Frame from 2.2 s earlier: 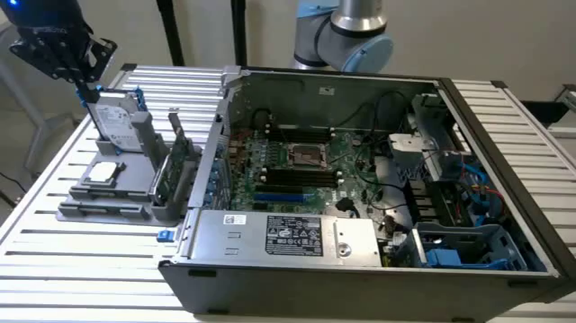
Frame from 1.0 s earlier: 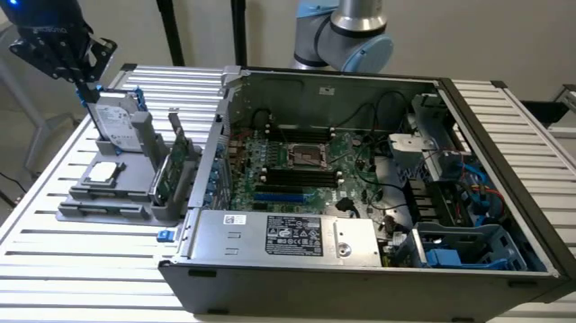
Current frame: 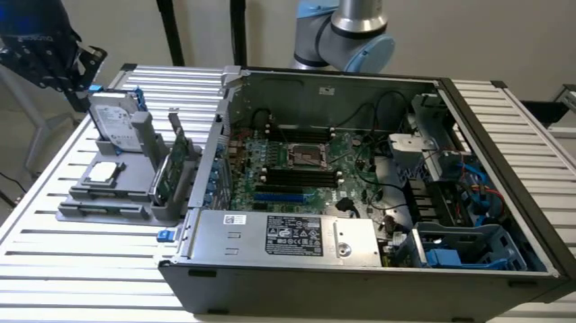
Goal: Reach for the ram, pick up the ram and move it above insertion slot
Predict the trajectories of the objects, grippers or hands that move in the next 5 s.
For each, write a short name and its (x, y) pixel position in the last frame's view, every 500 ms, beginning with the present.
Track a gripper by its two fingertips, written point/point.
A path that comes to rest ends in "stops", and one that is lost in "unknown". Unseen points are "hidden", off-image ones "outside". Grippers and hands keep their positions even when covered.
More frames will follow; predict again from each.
gripper: (88, 106)/(88, 106) (81, 114)/(81, 114) (76, 119)/(75, 119) (72, 123)/(71, 123) (69, 126)/(68, 126) stops

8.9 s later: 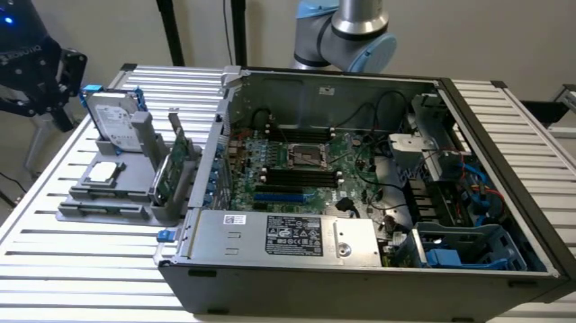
gripper: (68, 129)/(67, 129) (68, 129)/(68, 129) (68, 129)/(68, 129) (69, 129)/(69, 130) (70, 129)/(69, 130) (70, 130)/(70, 130) (71, 130)/(71, 130) (72, 131)/(72, 131) (71, 131)/(71, 131) (74, 127)/(68, 136) (77, 126)/(66, 142)

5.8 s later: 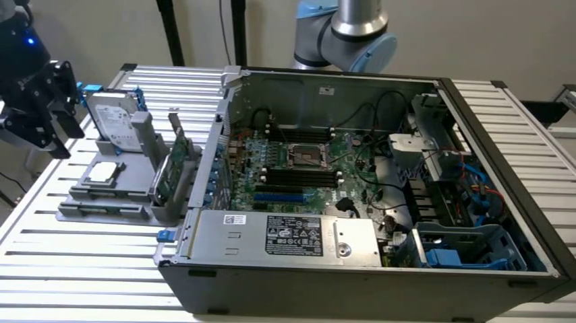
gripper: (79, 137)/(66, 156) (79, 146)/(66, 166) (78, 155)/(65, 175) (80, 161)/(66, 182) (82, 166)/(69, 187) (85, 170)/(72, 191) (87, 174)/(75, 194) (90, 178)/(78, 198) (92, 181)/(81, 202) (95, 184)/(84, 204) (98, 186)/(87, 206)

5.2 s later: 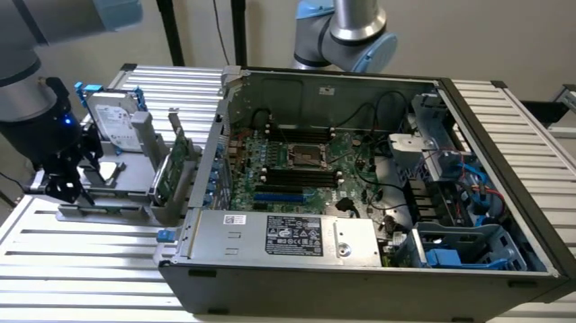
gripper: (99, 187)/(88, 207) (102, 189)/(91, 209) (104, 192)/(94, 211) (107, 194)/(97, 213) (109, 196)/(99, 215) (111, 199)/(102, 218) (112, 201)/(103, 220) (111, 203)/(104, 219) (109, 208)/(106, 214) stops

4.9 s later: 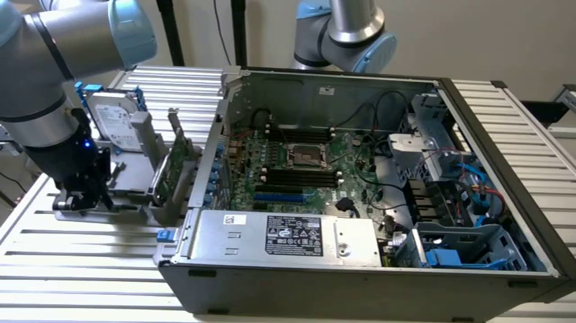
green RAM stick: (101, 208) (96, 203) (91, 197) (86, 190) (83, 182) (85, 170) (90, 159) (96, 148) (104, 137) (113, 126) (119, 120)
gripper: (107, 210)/(106, 211) (104, 207)/(103, 208) (99, 200)/(98, 202) (94, 192)/(93, 194) (89, 184)/(88, 185) (90, 174)/(89, 176) (98, 163)/(97, 165) (107, 152)/(106, 154) (117, 140)/(116, 142) (127, 127)/(126, 129) (138, 120)/(137, 121)

